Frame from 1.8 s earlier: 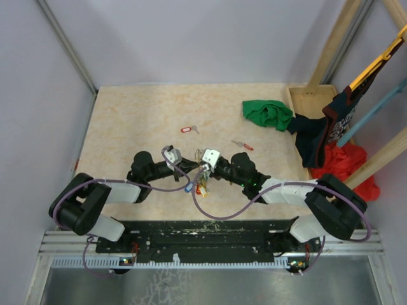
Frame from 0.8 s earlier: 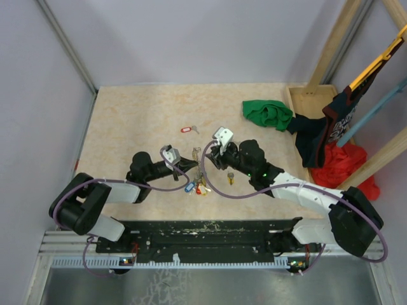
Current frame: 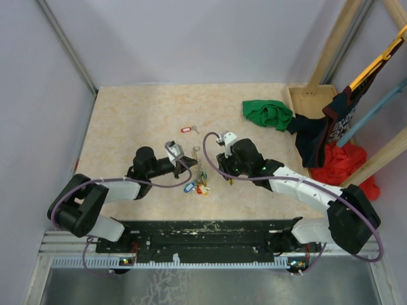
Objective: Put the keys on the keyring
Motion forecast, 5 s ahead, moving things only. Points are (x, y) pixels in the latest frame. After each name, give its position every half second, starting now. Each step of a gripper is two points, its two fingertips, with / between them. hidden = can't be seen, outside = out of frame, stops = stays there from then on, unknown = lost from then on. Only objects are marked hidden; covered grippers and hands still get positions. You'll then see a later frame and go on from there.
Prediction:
key with yellow tag: (231, 179) (231, 179) (231, 179) (231, 179) (231, 179) (231, 178) (229, 177) (221, 173) (215, 171) (212, 169) (210, 168)
robot's right gripper: (219, 170)/(226, 166) (226, 178)/(232, 174) (228, 174)/(232, 171) (227, 170)/(229, 169) (228, 171)/(230, 171) (229, 173)/(230, 172) (228, 171)/(228, 171) (219, 168)/(219, 168) (213, 166)/(213, 166) (210, 167)/(210, 167) (208, 166)/(208, 166)

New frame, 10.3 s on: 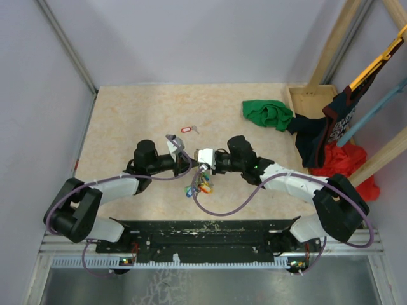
robot's left gripper: (198, 163)/(198, 163) (197, 162)/(197, 162) (192, 156)/(194, 159) (194, 161)/(196, 167) (200, 166)/(200, 170) (199, 165)/(200, 169) (200, 165)/(201, 169) (201, 168)/(201, 169) (201, 166)/(201, 166) stops

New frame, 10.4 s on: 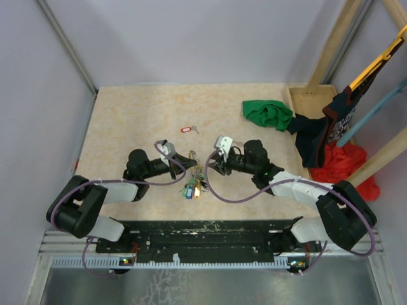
key with yellow tag: (198, 175) (198, 175) (198, 173) (199, 172) (204, 169) (206, 167) (206, 167) (207, 168) (210, 169) stops
robot's left gripper: (196, 162)/(196, 162) (197, 162)/(197, 162) (197, 163)/(197, 163) (197, 164)/(197, 164) (196, 162)/(197, 165) (198, 163)/(199, 168) (201, 165)/(202, 169) stops
robot's right gripper: (207, 164)/(209, 158) (202, 171)/(203, 164) (197, 168)/(198, 162) (199, 171)/(199, 169) (202, 166)/(202, 166) (205, 166)/(205, 166) (204, 167)/(204, 167) (203, 168)/(203, 167) (208, 165)/(208, 165) (209, 167)/(209, 166) (208, 169)/(209, 169)

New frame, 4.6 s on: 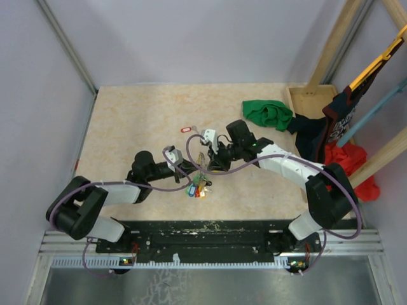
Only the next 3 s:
key with yellow tag: (213, 170) (211, 168) (208, 170) (200, 177) (205, 176) stops
robot's left gripper: (200, 165)/(200, 165) (200, 167)/(200, 167) (198, 166)/(198, 166) (197, 161)/(197, 161) (198, 154)/(199, 155) (170, 140)/(188, 147) (140, 143)/(161, 146)
robot's right gripper: (209, 168)/(209, 168) (208, 168)/(208, 168) (206, 165)/(206, 165) (209, 166)/(211, 163) (230, 159)/(238, 152) (242, 160)/(261, 153) (252, 162)/(275, 156)

